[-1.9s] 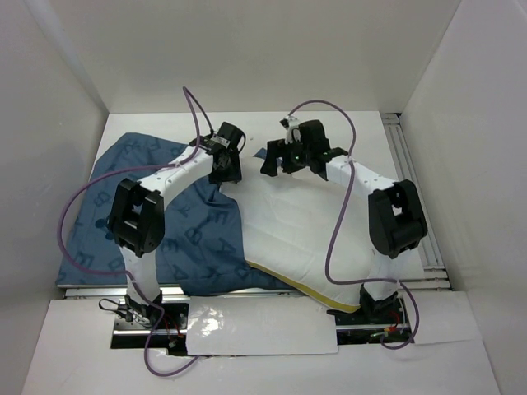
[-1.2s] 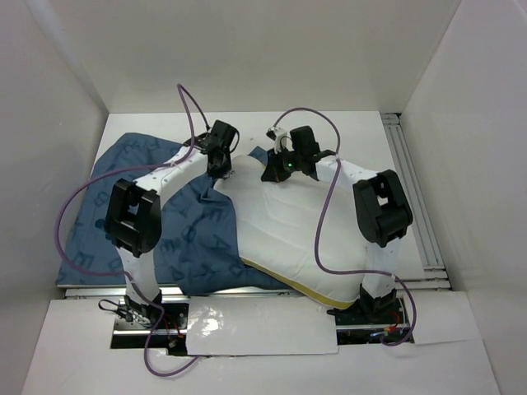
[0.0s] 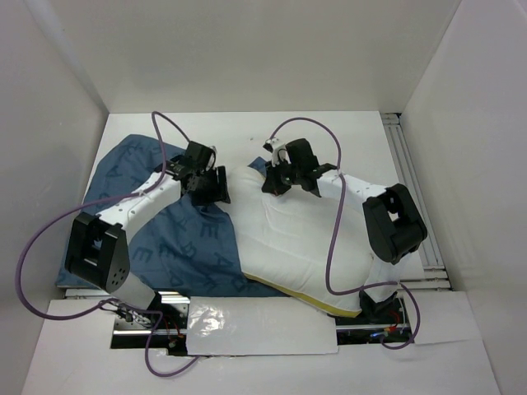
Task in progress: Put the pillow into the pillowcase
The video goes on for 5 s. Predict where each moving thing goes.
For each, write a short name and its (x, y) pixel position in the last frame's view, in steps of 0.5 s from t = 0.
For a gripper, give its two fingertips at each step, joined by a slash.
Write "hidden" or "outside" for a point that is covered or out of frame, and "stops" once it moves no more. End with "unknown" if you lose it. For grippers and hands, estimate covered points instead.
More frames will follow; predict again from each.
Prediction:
white pillow with yellow edge: (287, 234) (287, 234) (281, 233) (282, 239) (278, 246) (274, 252) (273, 247) (268, 225) (272, 220) (276, 216) (276, 216)
blue patterned pillowcase: (161, 223) (161, 223) (160, 222) (158, 222) (155, 222) (155, 225) (157, 224) (162, 213) (170, 204) (177, 196) (177, 196)
robot's left gripper: (211, 204)/(230, 201) (223, 207)/(223, 207) (212, 197)/(214, 197) (199, 208)/(199, 208) (202, 180)/(202, 180) (214, 173)/(214, 173) (223, 184)/(223, 184) (249, 186)/(258, 186) (213, 202)/(239, 200) (207, 253)/(229, 247) (228, 249)/(228, 249)
robot's right gripper: (264, 189)/(264, 189) (263, 190)/(263, 190) (259, 185)/(259, 185) (266, 194)/(266, 194) (251, 200)/(251, 200) (234, 221)/(234, 221) (240, 190)/(240, 190) (247, 168)/(247, 168) (272, 161)/(292, 160) (263, 221)/(284, 206) (260, 260)/(278, 238)

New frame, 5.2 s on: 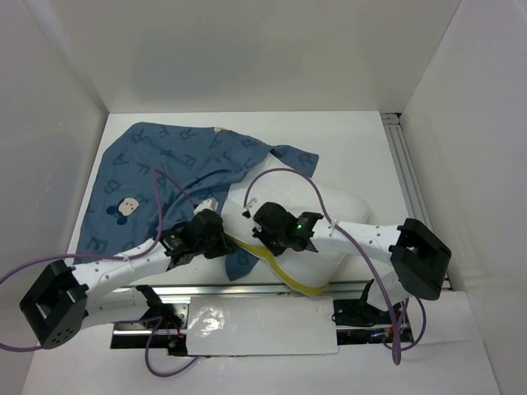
white pillow with yellow edge: (276, 216) (252, 203) (254, 204) (254, 206) (254, 207) (254, 207) (253, 208) (253, 206) (244, 204) (231, 196) (229, 188)
blue patterned pillowcase: (177, 196) (179, 200) (179, 202) (178, 203) (178, 203) (178, 203) (178, 203) (179, 202) (181, 197) (185, 177) (191, 168)
robot's left gripper: (232, 248)/(232, 248) (253, 265)/(253, 265) (258, 274)/(260, 275) (238, 239)/(266, 245) (224, 151)/(250, 152) (225, 143)/(247, 149) (243, 146)/(243, 146) (261, 140)/(261, 140) (270, 139)/(270, 139) (279, 145)/(279, 145) (272, 147)/(281, 149)
robot's right gripper: (269, 248)/(271, 245) (250, 219)/(250, 219) (254, 230)/(263, 222) (274, 203)/(299, 192) (289, 170)/(311, 159) (281, 173)/(298, 159) (283, 173)/(283, 173) (272, 170)/(272, 170) (254, 168)/(254, 168) (248, 169)/(248, 169) (256, 167)/(266, 163)

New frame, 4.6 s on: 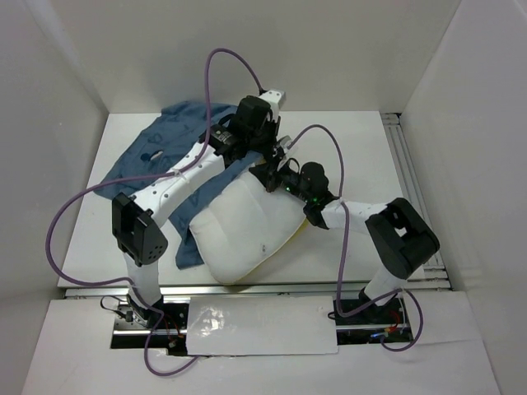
white pillow with yellow edge: (228, 194) (230, 186) (230, 186) (230, 186) (230, 184) (229, 178) (230, 169) (234, 172) stops
blue patterned pillowcase: (186, 173) (193, 166) (194, 166) (194, 166) (194, 166) (196, 165) (199, 165) (202, 170) stops
robot's left gripper: (278, 145)/(278, 145) (271, 148)/(284, 151) (211, 199)/(237, 196) (166, 260)/(188, 244) (186, 245)/(186, 245) (211, 238)/(211, 238) (223, 235)/(223, 235) (223, 233)/(239, 239) (240, 172)/(267, 174) (245, 142)/(268, 150) (251, 131)/(251, 131)
robot's right gripper: (250, 168)/(250, 168) (257, 170)/(273, 163) (252, 200)/(273, 184) (209, 249)/(226, 226) (219, 235)/(219, 235) (218, 208)/(218, 208) (214, 187)/(214, 187) (241, 226)/(261, 207) (288, 184)/(315, 177) (291, 168)/(312, 161) (282, 169)/(299, 158)

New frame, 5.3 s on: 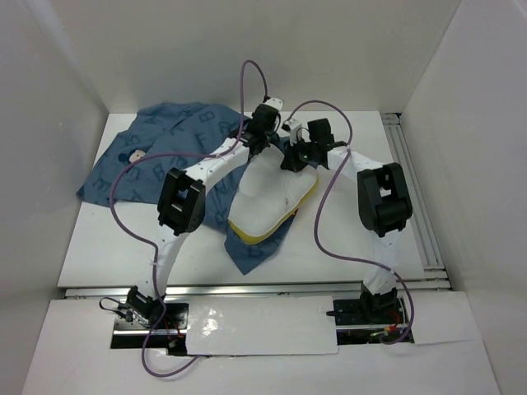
white pillow with yellow edge: (234, 172) (233, 174) (230, 174) (226, 175) (227, 177) (227, 177) (227, 177) (226, 174) (224, 165) stops
blue patterned pillowcase: (203, 170) (203, 172) (203, 172) (204, 172) (209, 174) (209, 174) (209, 174) (210, 172) (213, 167) (217, 175) (217, 176)
robot's left gripper: (260, 135)/(260, 135) (270, 122)/(270, 122) (278, 142)/(278, 142) (278, 148)/(278, 148) (268, 174)/(278, 177) (217, 196)/(245, 197) (170, 266)/(191, 251) (194, 254)/(194, 254) (227, 243)/(227, 243) (199, 253)/(223, 247) (240, 181)/(269, 184)
robot's right gripper: (281, 167)/(282, 167) (275, 167)/(275, 167) (262, 161)/(262, 161) (253, 167)/(271, 163) (276, 184)/(302, 179) (271, 200)/(297, 190) (220, 234)/(238, 212) (221, 215)/(221, 215) (220, 188)/(220, 188) (241, 217)/(261, 197) (294, 173)/(321, 174)

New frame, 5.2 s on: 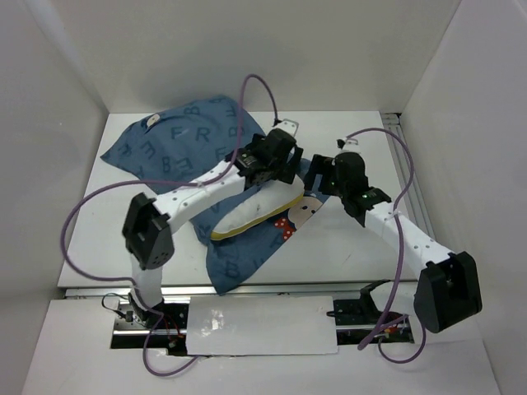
white pillow with yellow edge: (227, 167) (227, 167) (227, 165) (221, 157) (215, 154) (215, 158) (215, 158) (214, 156) (211, 153) (208, 153) (205, 151)
blue patterned pillowcase: (217, 176) (217, 176) (217, 175) (213, 170) (210, 167) (211, 170) (211, 170) (209, 169) (201, 166) (200, 166) (196, 166)
robot's left gripper: (261, 163)/(288, 172) (268, 163)/(269, 163) (268, 160)/(268, 160) (278, 155)/(278, 155) (280, 152)/(281, 152) (257, 162)/(280, 176) (261, 175)/(279, 190) (257, 174)/(257, 174) (248, 150)/(248, 150) (241, 151)/(241, 151) (240, 147)/(240, 147)
robot's right gripper: (306, 177)/(331, 182) (299, 187)/(321, 190) (276, 197)/(287, 199) (276, 170)/(276, 170) (270, 165)/(277, 163) (293, 161)/(317, 163) (306, 175)/(330, 178) (313, 178)/(337, 181) (262, 189)/(281, 188) (246, 184)/(262, 185) (231, 174)/(248, 176)

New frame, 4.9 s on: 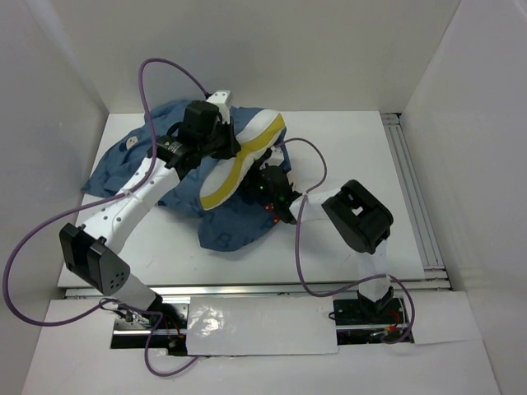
white pillow with yellow edge: (205, 151) (204, 152) (216, 158) (237, 159) (239, 158) (240, 160) (243, 161) (248, 161) (257, 163) (265, 170) (266, 171)
blue patterned pillowcase: (196, 165) (194, 166) (207, 174) (235, 176) (234, 176) (235, 171) (237, 170) (242, 170) (254, 173) (265, 184) (266, 188)
robot's left gripper: (240, 147)/(240, 147) (238, 153)/(238, 153) (227, 146)/(227, 146) (238, 157)/(238, 157) (253, 171)/(253, 171) (264, 184)/(265, 184) (246, 175)/(258, 176) (245, 210)/(249, 210) (257, 207)/(257, 207) (240, 179)/(253, 180) (240, 213)/(252, 217)
robot's right gripper: (230, 175)/(249, 177) (232, 164)/(235, 165) (264, 185)/(264, 185) (291, 198)/(291, 198) (290, 205)/(290, 205) (291, 185)/(291, 185) (297, 188)/(297, 188) (290, 194)/(290, 194) (291, 164)/(291, 164) (307, 210)/(307, 210) (307, 223)/(307, 223)

